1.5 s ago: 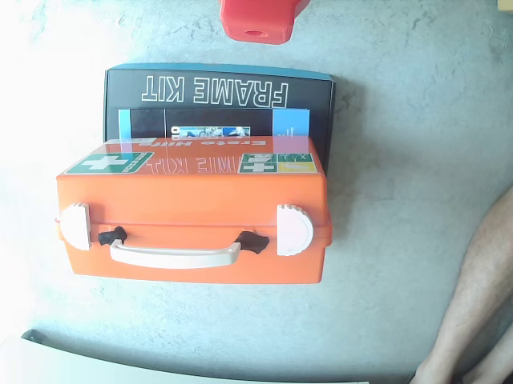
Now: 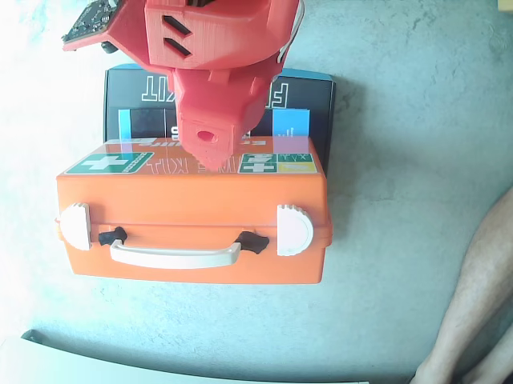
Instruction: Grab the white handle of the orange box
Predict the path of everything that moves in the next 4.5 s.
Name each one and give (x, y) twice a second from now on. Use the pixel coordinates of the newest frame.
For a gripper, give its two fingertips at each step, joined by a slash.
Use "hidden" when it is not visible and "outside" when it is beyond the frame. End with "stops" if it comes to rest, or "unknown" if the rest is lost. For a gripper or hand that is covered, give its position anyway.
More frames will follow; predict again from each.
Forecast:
orange first aid box with white handle: (195, 212) (195, 212) (195, 212) (195, 212) (195, 212) (195, 212) (195, 214) (209, 236) (245, 203) (285, 156)
red robot gripper: (213, 170)/(216, 164) (206, 230)/(210, 216) (202, 256)/(208, 231) (202, 266)/(210, 225) (206, 266)/(214, 216) (205, 276)/(213, 224) (208, 302)/(216, 253) (199, 330)/(206, 315) (219, 324)/(223, 316) (240, 338)/(245, 329)

